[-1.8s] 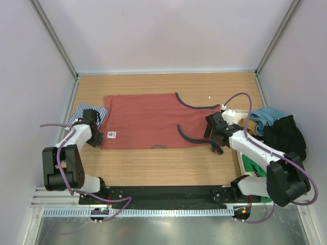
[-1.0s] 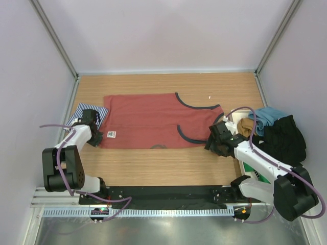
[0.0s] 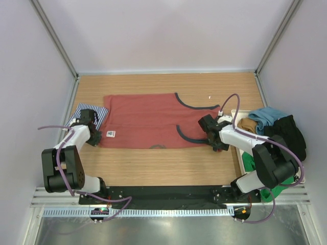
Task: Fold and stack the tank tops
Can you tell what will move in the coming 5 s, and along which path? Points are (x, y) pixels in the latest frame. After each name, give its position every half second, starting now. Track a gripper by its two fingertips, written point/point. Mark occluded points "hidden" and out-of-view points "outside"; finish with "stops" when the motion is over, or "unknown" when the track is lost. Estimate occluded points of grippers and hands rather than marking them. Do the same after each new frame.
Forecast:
robot's left gripper: (97, 143)/(97, 142) (96, 143)/(97, 142) (96, 142)/(97, 142) (96, 142)/(97, 142) (93, 141)/(93, 140) (91, 138)/(91, 138) (89, 139)/(89, 138) stops
robot's right gripper: (215, 144)/(225, 148) (224, 141)/(230, 143) (213, 134)/(228, 139) (206, 138)/(221, 142) (204, 144)/(219, 145) (204, 148)/(220, 149) (209, 146)/(224, 149) (223, 146)/(237, 152) (214, 137)/(229, 143) (202, 135)/(217, 142) (211, 140)/(215, 142)

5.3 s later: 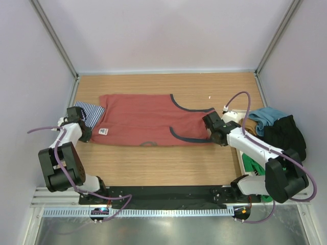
robot's left gripper: (88, 138)/(88, 138) (88, 138)/(88, 138) (86, 139)/(87, 138) (86, 139)/(87, 139) (85, 141)/(90, 131) (83, 138)/(90, 124) (86, 135)/(95, 121) (95, 113)/(105, 102) (99, 103)/(110, 94) (98, 100)/(109, 92) (95, 100)/(106, 93)
robot's right gripper: (217, 139)/(223, 141) (212, 139)/(226, 143) (220, 143)/(220, 143) (225, 137)/(229, 139) (213, 124)/(221, 127) (208, 119)/(214, 121) (216, 108)/(225, 112) (203, 99)/(213, 103) (175, 92)/(184, 94) (173, 92)/(175, 93) (171, 93)/(175, 93)

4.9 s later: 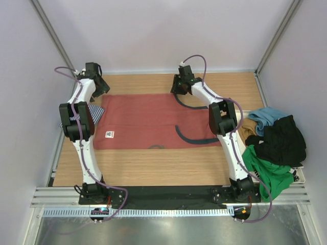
red tank top with dark trim: (156, 123) (156, 123) (158, 123) (158, 123) (158, 123) (158, 124) (158, 126) (159, 128) (159, 129) (160, 130) (161, 131)
robot's left gripper: (95, 100)/(106, 93) (97, 100)/(106, 93) (106, 95)/(114, 90) (111, 92)/(113, 91) (111, 94)/(111, 94) (107, 91)/(107, 91) (104, 99)/(104, 99) (101, 101)/(101, 101) (99, 104)/(99, 104) (100, 117)/(100, 117) (99, 123)/(99, 123)
robot's right gripper: (171, 93)/(175, 93) (177, 96)/(177, 96) (181, 97)/(181, 97) (181, 97)/(181, 97) (181, 97)/(181, 97) (182, 98)/(182, 98) (183, 105)/(183, 105) (182, 111)/(182, 111) (182, 113)/(182, 113) (182, 126)/(182, 126) (184, 133)/(188, 133)

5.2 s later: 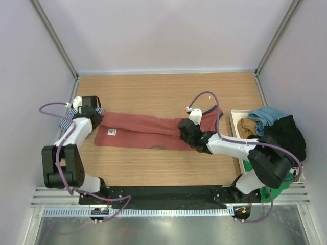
red tank top with dark trim: (161, 132) (161, 132) (161, 132) (162, 132) (164, 133) (165, 133) (170, 134) stops
robot's left gripper: (96, 121)/(97, 121) (93, 128)/(97, 123) (97, 128)/(102, 122) (99, 127)/(103, 122) (99, 127)/(104, 122) (100, 129)/(105, 123) (101, 130)/(106, 124) (108, 126)/(113, 121) (110, 120)/(118, 114) (113, 120)/(119, 115) (115, 117)/(115, 117)
robot's right gripper: (184, 131)/(191, 132) (180, 127)/(189, 128) (182, 128)/(189, 129) (199, 134)/(199, 134) (195, 136)/(202, 137) (189, 141)/(195, 142) (198, 144)/(198, 144) (199, 140)/(205, 141) (190, 138)/(197, 139) (192, 138)/(193, 138) (195, 140)/(195, 140)

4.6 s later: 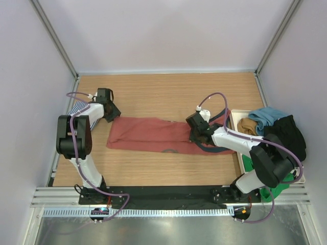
red tank top with dark trim: (171, 135) (171, 135) (171, 135) (171, 135) (171, 135) (171, 135) (170, 134) (167, 133) (163, 132) stops
robot's left gripper: (114, 119)/(119, 115) (115, 117)/(115, 117) (110, 117)/(117, 112) (107, 127)/(115, 120) (110, 126)/(118, 119) (111, 119)/(118, 112) (115, 115)/(117, 114) (110, 112)/(110, 112) (105, 113)/(105, 113) (100, 115)/(101, 113) (98, 112)/(104, 105)
robot's right gripper: (193, 138)/(193, 138) (196, 141)/(196, 141) (195, 147)/(202, 148) (195, 133)/(203, 134) (190, 124)/(199, 125) (192, 124)/(192, 124) (196, 118)/(196, 118) (196, 116)/(199, 117) (196, 112)/(205, 114) (210, 101)/(220, 106) (210, 105)/(219, 108)

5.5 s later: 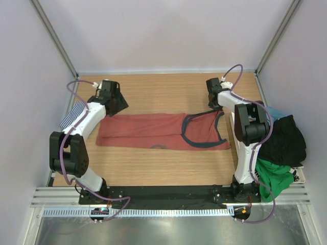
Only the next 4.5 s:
red tank top with dark trim: (161, 131) (161, 130) (161, 130) (161, 130) (161, 130) (161, 130) (160, 126) (158, 119) (158, 115) (167, 119)
robot's left gripper: (117, 112)/(126, 107) (134, 124)/(142, 121) (131, 125)/(139, 122) (127, 124)/(137, 120) (113, 127)/(126, 117) (111, 127)/(124, 116) (110, 129)/(123, 118) (109, 134)/(123, 124) (113, 137)/(121, 132) (137, 143)/(138, 143)
robot's right gripper: (217, 109)/(217, 109) (219, 101)/(219, 101) (223, 108)/(225, 110) (217, 98)/(226, 105) (209, 119)/(223, 128) (208, 136)/(220, 147) (211, 129)/(213, 131) (203, 95)/(205, 96) (197, 85)/(198, 87) (193, 83)/(194, 84)

